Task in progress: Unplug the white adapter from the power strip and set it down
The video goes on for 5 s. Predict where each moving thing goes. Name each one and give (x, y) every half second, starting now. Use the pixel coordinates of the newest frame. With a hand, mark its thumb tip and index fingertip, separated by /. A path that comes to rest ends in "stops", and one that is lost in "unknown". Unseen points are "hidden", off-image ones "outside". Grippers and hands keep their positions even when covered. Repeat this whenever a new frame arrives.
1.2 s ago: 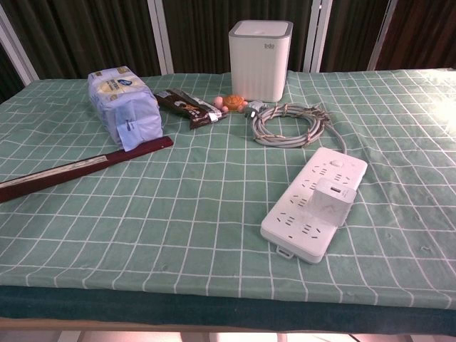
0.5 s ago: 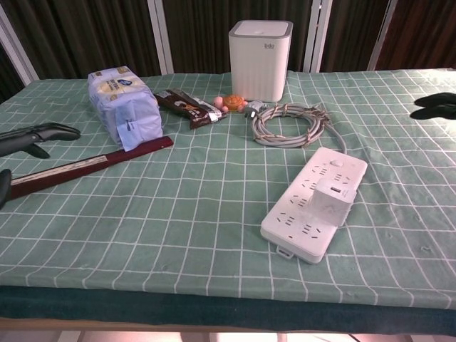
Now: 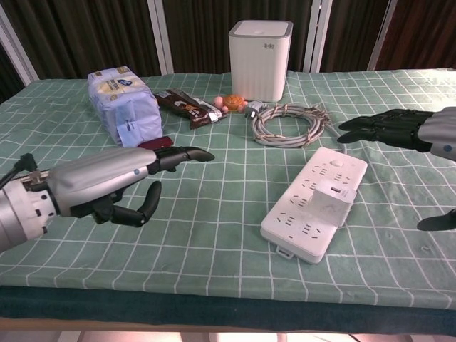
left robot hand: (157, 182)/(214, 157) (210, 210)/(256, 191) (231, 231)/(279, 211) (248, 240)/(297, 219) (260, 250)/(309, 230) (263, 255)/(311, 234) (262, 256)/(311, 234) (259, 256)/(308, 233) (256, 255)/(306, 232) stops
right robot hand: (417, 227)/(337, 140) (402, 212)/(324, 126) (400, 213)/(320, 130) (395, 222)/(315, 141) (388, 229)/(308, 150) (377, 232)/(296, 156) (367, 230)/(285, 169) (356, 231)/(279, 183) (344, 229)/(285, 194) (337, 224)/(298, 204) (336, 223)/(301, 206)

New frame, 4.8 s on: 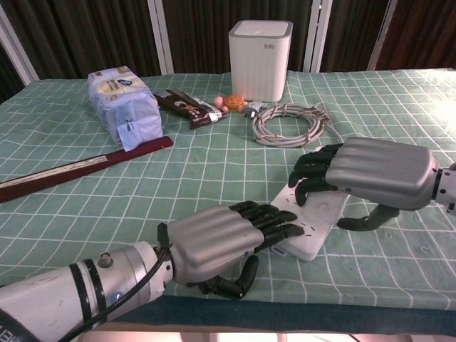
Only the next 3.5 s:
white adapter: (325, 199) (324, 199) (328, 197) (324, 196) (370, 175) (415, 196) (397, 216) (393, 220)
white power strip: (311, 202) (311, 202) (312, 201) (313, 199) (301, 197) stops
left robot hand: (254, 255)/(304, 232) (254, 256)/(304, 231) (254, 256)/(305, 230) (254, 254)/(304, 229) (222, 222)/(269, 202) (198, 198)/(237, 167) (129, 170)/(171, 126) outside
right robot hand: (337, 224)/(301, 206) (336, 223)/(301, 207) (334, 221)/(311, 210) (328, 219)/(306, 206) (376, 198)/(353, 184) (428, 216)/(377, 194) (451, 190)/(420, 124) outside

